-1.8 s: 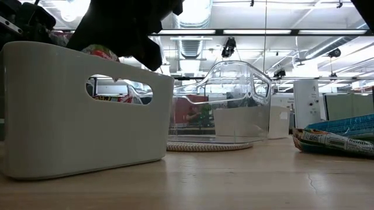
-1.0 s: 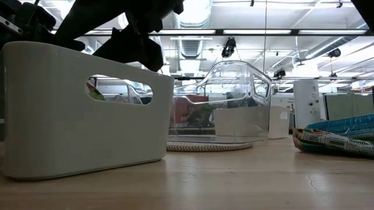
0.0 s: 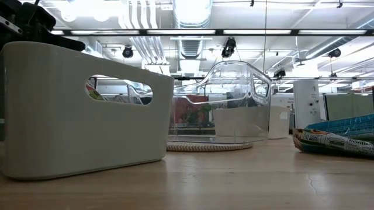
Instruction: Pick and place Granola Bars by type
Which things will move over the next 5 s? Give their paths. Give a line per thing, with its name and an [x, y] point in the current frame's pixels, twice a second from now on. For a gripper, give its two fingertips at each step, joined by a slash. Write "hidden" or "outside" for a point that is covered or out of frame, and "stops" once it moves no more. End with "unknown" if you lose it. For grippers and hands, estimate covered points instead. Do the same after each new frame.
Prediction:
right gripper: outside outside outside outside [316, 30]/[333, 35] [310, 34]/[328, 35] [310, 38]/[326, 37] [306, 44]/[315, 44] [300, 49]/[310, 67] [307, 74]/[323, 87] [314, 99]/[335, 106]

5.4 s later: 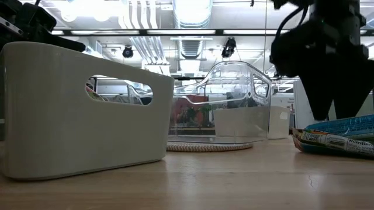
blue granola bar: [347, 127] [347, 127] [347, 127] [348, 127] [347, 127] [347, 127] [345, 127] [344, 125] [346, 120] [339, 85] [304, 22]
right gripper: [320, 119]/[345, 122] [319, 131]/[342, 130] [319, 136]/[340, 134] [321, 136]/[337, 134] [320, 134]/[337, 132] [324, 132]/[340, 130] [322, 135]/[338, 132] [325, 136]/[336, 133] [329, 133]/[337, 130] [320, 98]/[331, 96] [283, 30]/[296, 34]

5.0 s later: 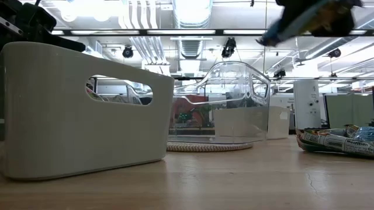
blue granola bar: [304, 22] [253, 20] [216, 38] [198, 61] [185, 91] [170, 130] stops
right gripper: [283, 30]/[296, 34] [237, 24]/[248, 28] [202, 42]/[212, 44] [188, 64]/[196, 65] [184, 76]/[191, 77] [185, 69]/[192, 75] [211, 45]/[216, 55] [264, 25]/[267, 34] [296, 13]/[298, 22] outside outside

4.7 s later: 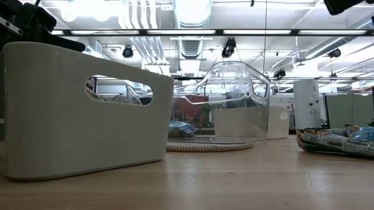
blue granola bar: [370, 136] [370, 136] [370, 136] [370, 136] [371, 136] [372, 135] [372, 135] [369, 123] [345, 72] [284, 18] [246, 21]
right gripper: outside outside outside [373, 128]/[373, 125] [373, 136]/[373, 133] [373, 139]/[373, 135] [373, 138]/[373, 135] [372, 126]/[373, 123] [346, 75]/[356, 74] [266, 18]/[278, 22] [235, 20]/[244, 22]

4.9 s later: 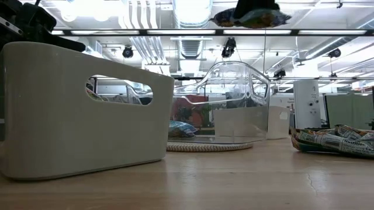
blue granola bar: [250, 18] [231, 31] [206, 63] [194, 84] [192, 106] [192, 128] stops
right gripper: [238, 17]/[248, 20] [221, 30]/[230, 33] [196, 64]/[205, 64] [185, 85]/[193, 85] [185, 96]/[192, 96] [185, 91]/[192, 93] [196, 51]/[203, 55] [215, 7]/[218, 13] outside outside outside

